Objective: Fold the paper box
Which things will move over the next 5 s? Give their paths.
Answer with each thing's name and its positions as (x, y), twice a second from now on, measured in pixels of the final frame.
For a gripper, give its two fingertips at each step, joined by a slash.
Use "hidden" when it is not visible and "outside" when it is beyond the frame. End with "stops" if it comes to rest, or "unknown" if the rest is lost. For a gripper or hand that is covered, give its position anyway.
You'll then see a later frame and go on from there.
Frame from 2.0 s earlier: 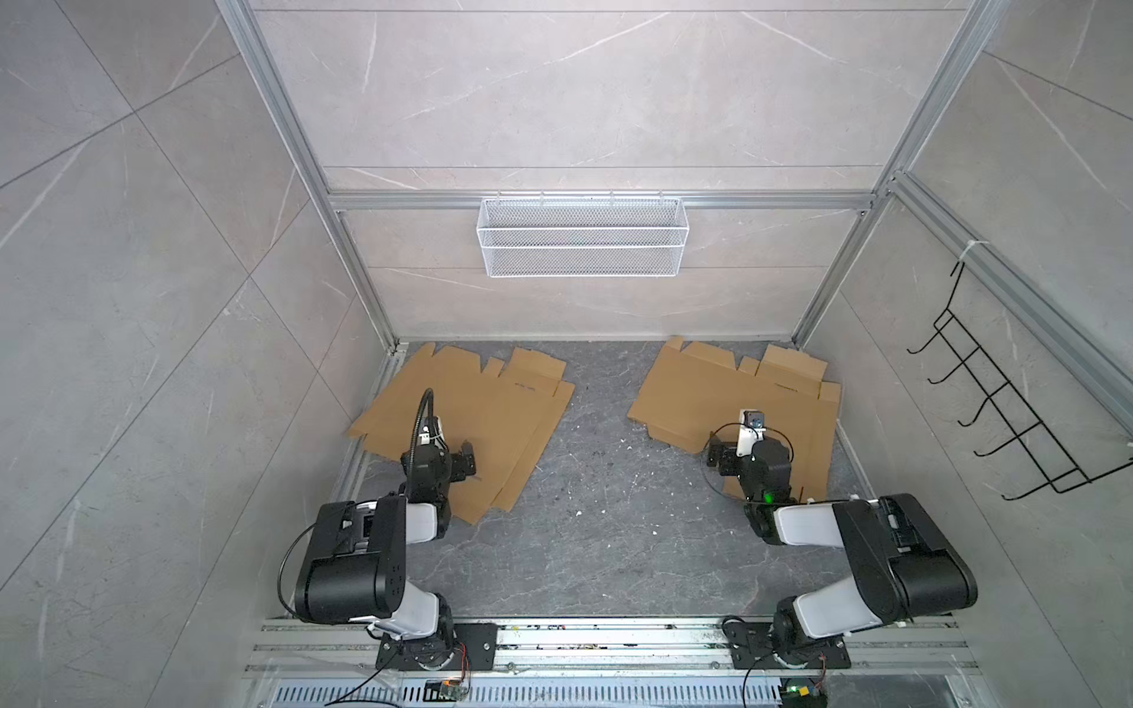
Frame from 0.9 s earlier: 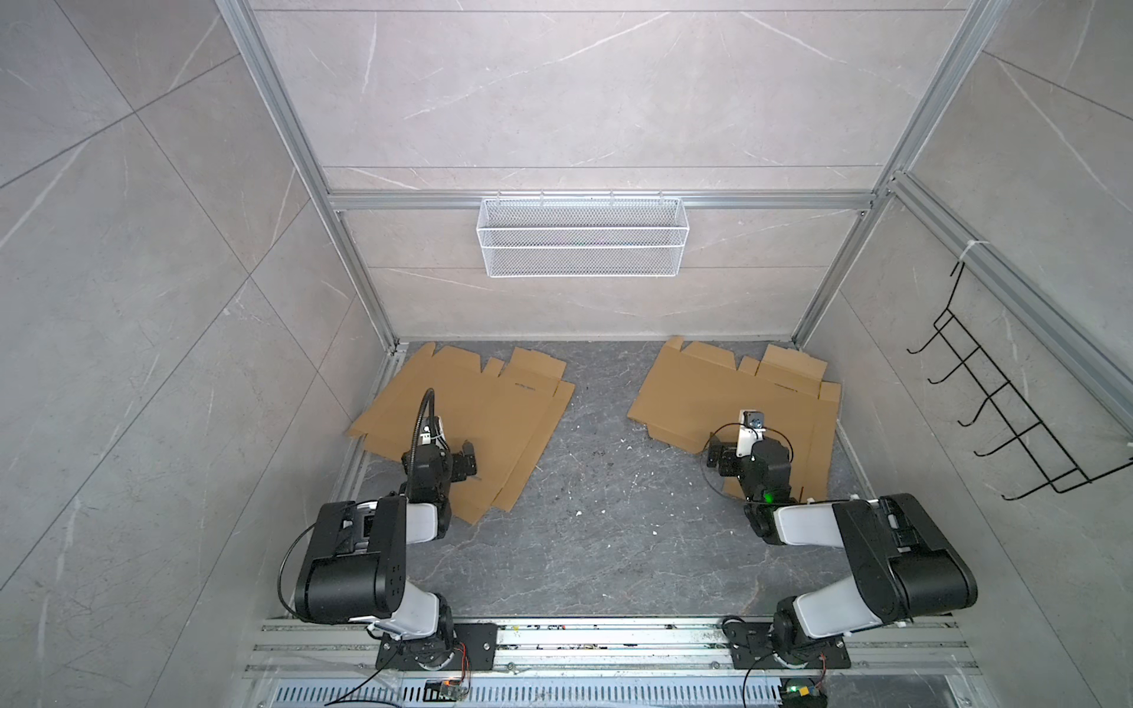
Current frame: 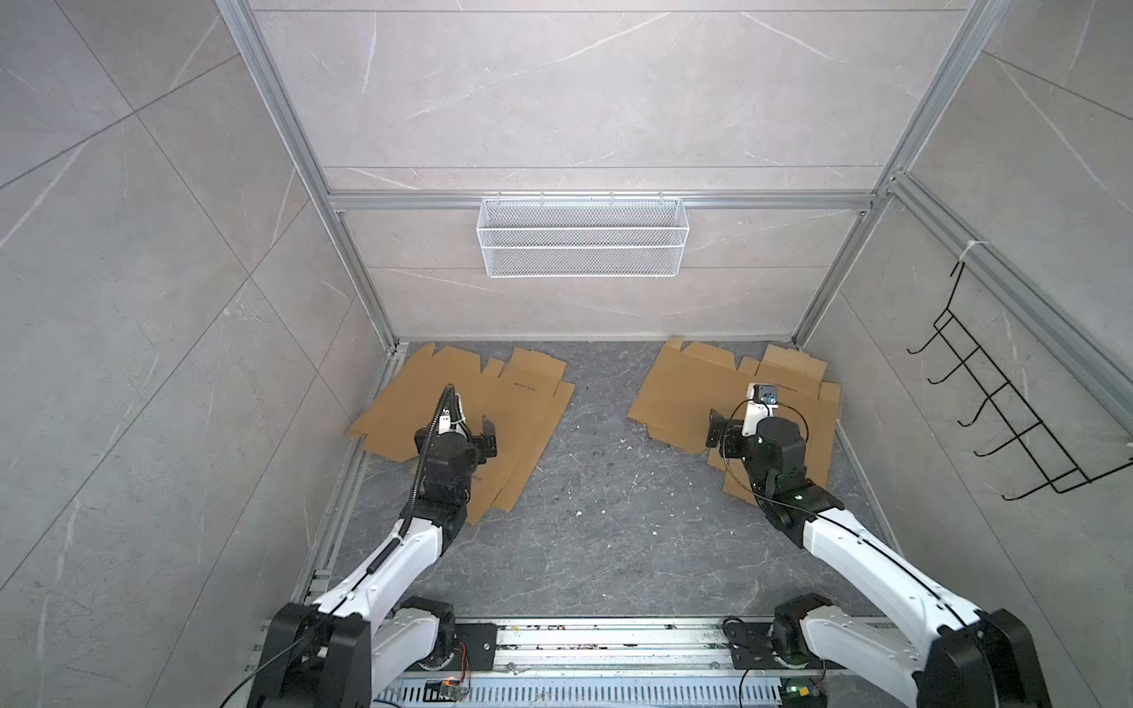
brown cardboard box blank: (743, 414) (743, 414) (743, 414) (743, 414) (739, 417) (722, 437) (698, 475) (687, 490) (686, 486) (663, 476) (630, 474)
left gripper: (421, 428)/(489, 419) (492, 409)/(510, 427) (556, 428)/(563, 451) (549, 425)/(554, 446) (536, 421)/(542, 442) (525, 421)/(533, 442) (546, 438)/(557, 454) (574, 453)/(582, 464) (587, 459)/(592, 467) (567, 455)/(571, 462) (536, 457)/(539, 464)
right gripper: (713, 414)/(779, 421) (690, 451)/(701, 428) (623, 437)/(621, 412) (621, 437)/(614, 419) (617, 444)/(610, 431) (603, 467)/(599, 457) (585, 501)/(587, 492) (575, 517)/(580, 508) (576, 514)/(581, 506) (620, 483)/(625, 475) (686, 458)/(687, 451)

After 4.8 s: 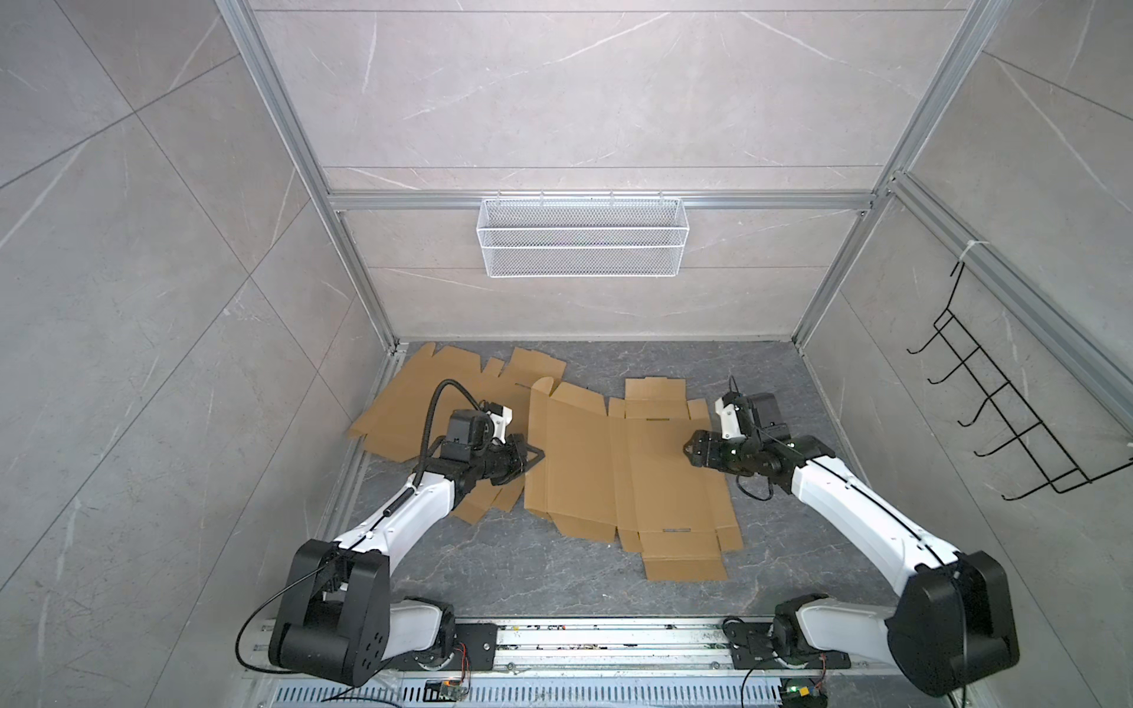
left gripper: (540, 450)/(544, 457) (528, 471)/(531, 478) (526, 479)/(530, 486) (527, 486)/(531, 492) (541, 493)/(544, 499) (564, 504)/(567, 511) (572, 494)/(577, 502) (548, 419)/(554, 432) (569, 389)/(575, 400) (604, 389)/(609, 398) (578, 383)/(582, 390)
right gripper: (683, 451)/(685, 444) (690, 471)/(692, 464) (693, 467)/(693, 459) (691, 460)/(690, 451) (677, 443)/(674, 434) (666, 438)/(660, 429) (662, 447)/(658, 439) (646, 445)/(649, 438) stops

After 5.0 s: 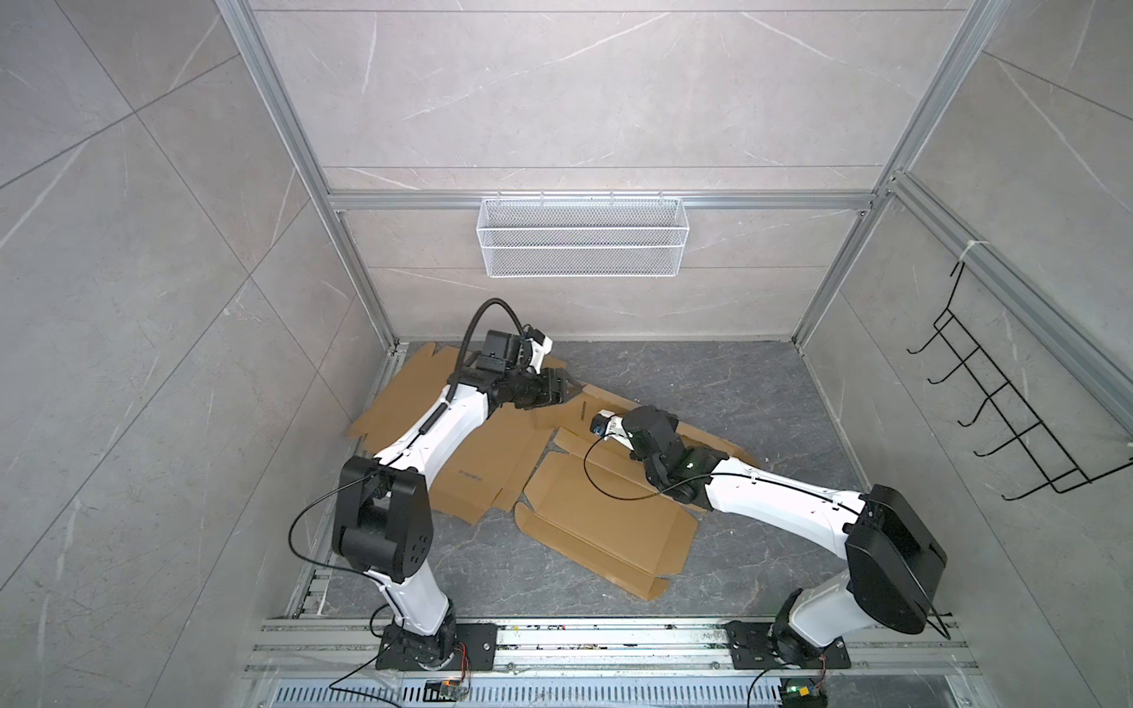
brown cardboard box blank: (625, 487) (626, 487) (628, 488) (635, 493) (648, 503) (643, 508) stops
left gripper: (579, 382)/(582, 389) (569, 389)/(571, 397) (558, 396)/(559, 404) (559, 408)/(559, 417) (575, 427)/(575, 435) (574, 437)/(574, 446) (565, 450)/(565, 461) (519, 409)/(516, 421) (538, 398)/(536, 408) (569, 426)/(565, 433) (585, 446)/(581, 453)

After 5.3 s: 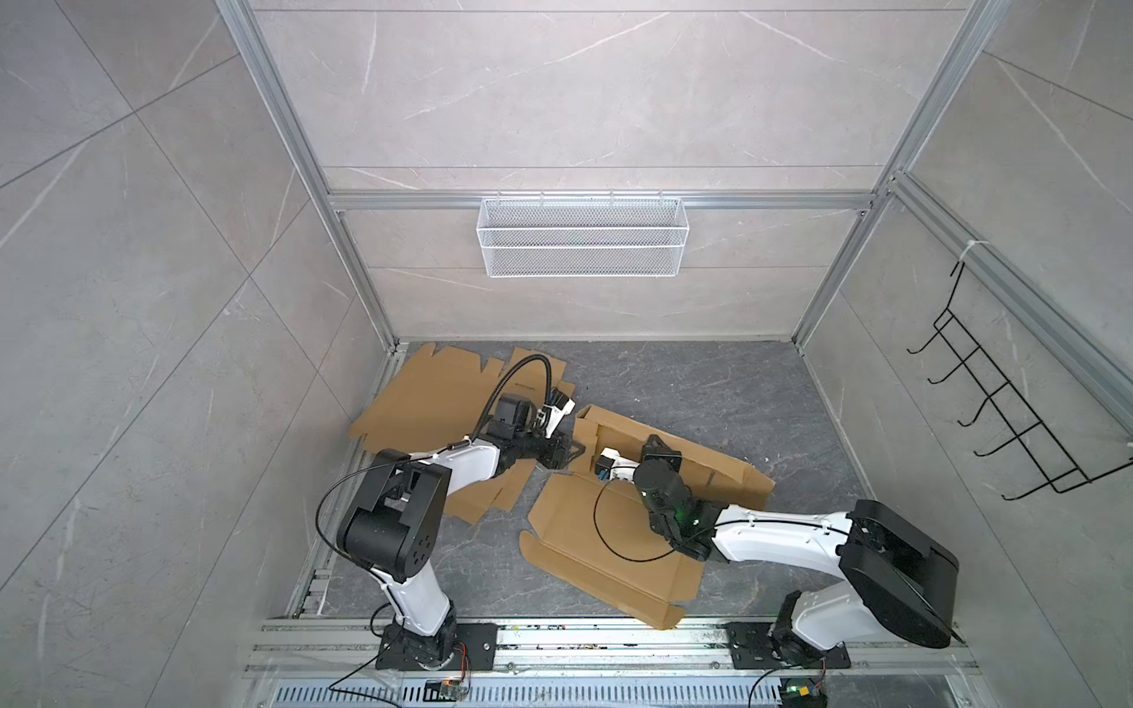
brown cardboard box blank: (637, 510) (635, 508) (631, 504) (626, 498) (626, 496) (630, 499) (630, 498) (629, 494) stops
right gripper: (650, 442)/(657, 435) (648, 442)/(655, 435) (647, 439)/(654, 432) (656, 433)/(662, 427) (656, 429)/(661, 423) (634, 431)/(637, 422) (644, 439)/(647, 427) (678, 448)/(679, 428) (697, 446)/(699, 430) (713, 441)/(716, 433) (707, 480)/(710, 474)

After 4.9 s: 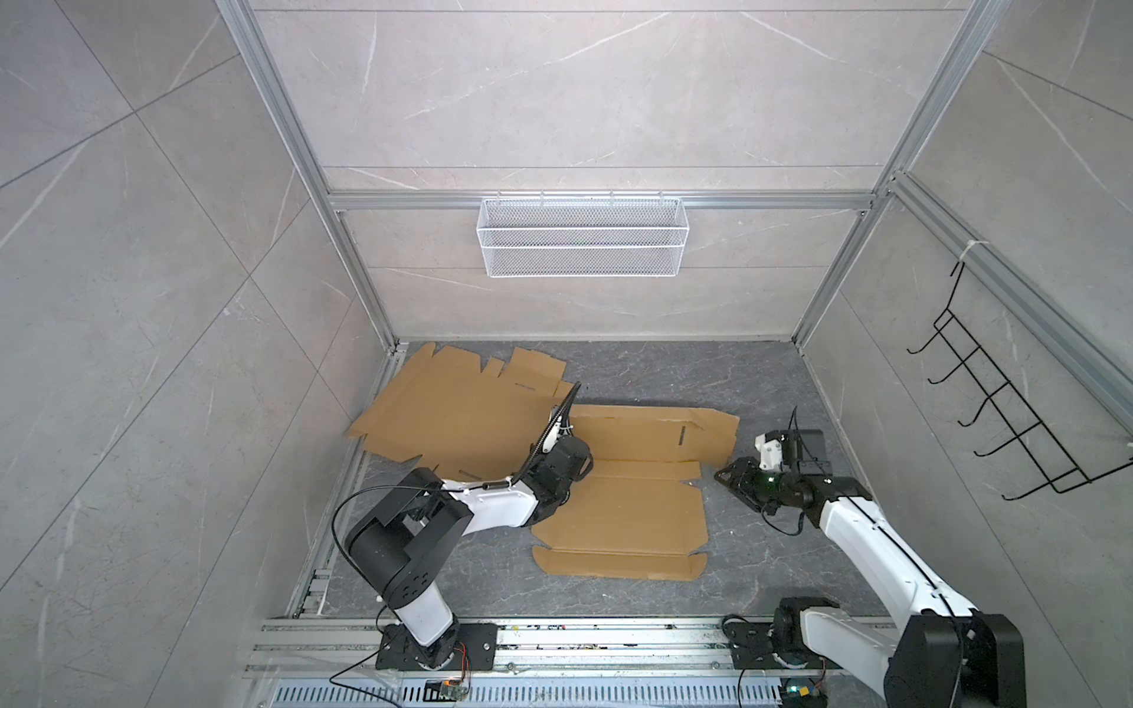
brown cardboard box blank: (628, 487) (628, 487) (627, 488) (627, 487) (621, 487) (616, 489) (614, 489) (613, 490) (611, 491) stops
left gripper: (577, 446)/(582, 453) (579, 444)/(584, 451) (578, 444)/(583, 451) (576, 444)/(582, 451) (572, 441)/(577, 448) (565, 435)/(570, 441) (563, 434)/(568, 439) (561, 434)/(567, 439) (559, 436)/(564, 441) stops
right gripper: (713, 478)/(717, 473) (692, 480)/(695, 474) (689, 471)/(693, 464) (690, 462)/(693, 455) (706, 435)/(710, 428) (724, 421)/(726, 412) (708, 435)/(706, 427) (714, 441)/(711, 432) (713, 447)/(709, 438) (711, 451)/(707, 442) (697, 458)/(696, 451)

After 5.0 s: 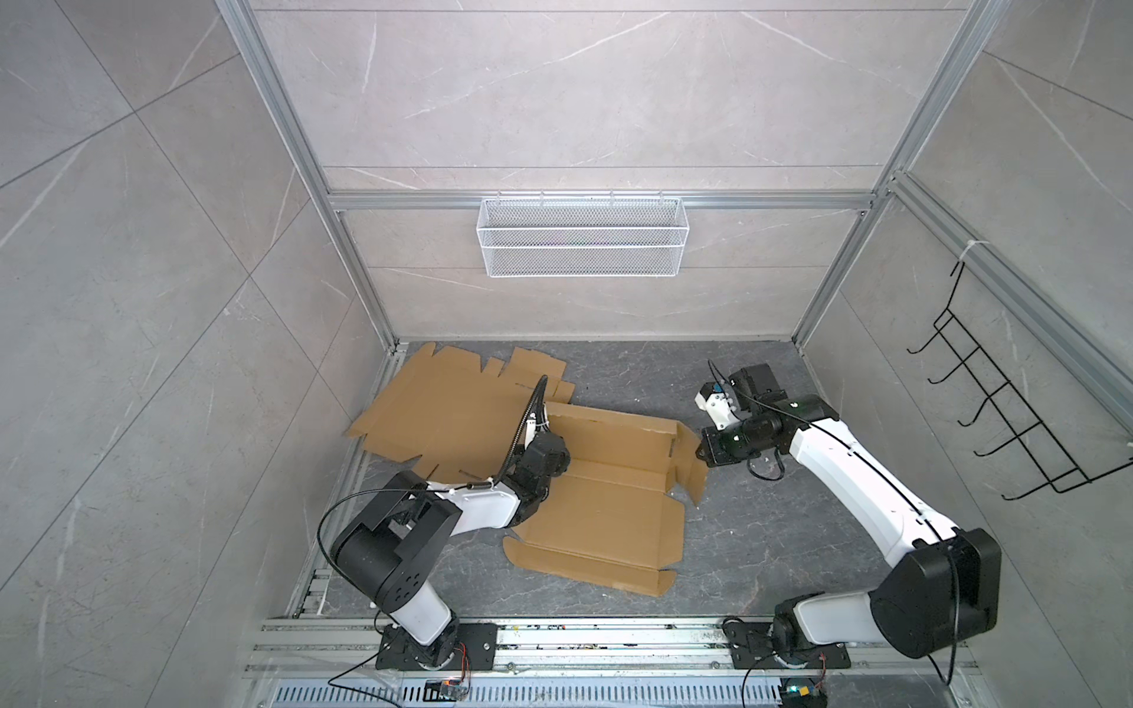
right gripper: (697, 458)/(696, 451) (676, 460)/(676, 453) (655, 444)/(657, 439) (699, 412)/(703, 407) (733, 407)/(736, 402) (689, 444)/(689, 437) (675, 456)/(676, 450) (669, 464)/(671, 458) (669, 473)/(671, 466) (662, 448)/(666, 441) (660, 443)/(663, 436)

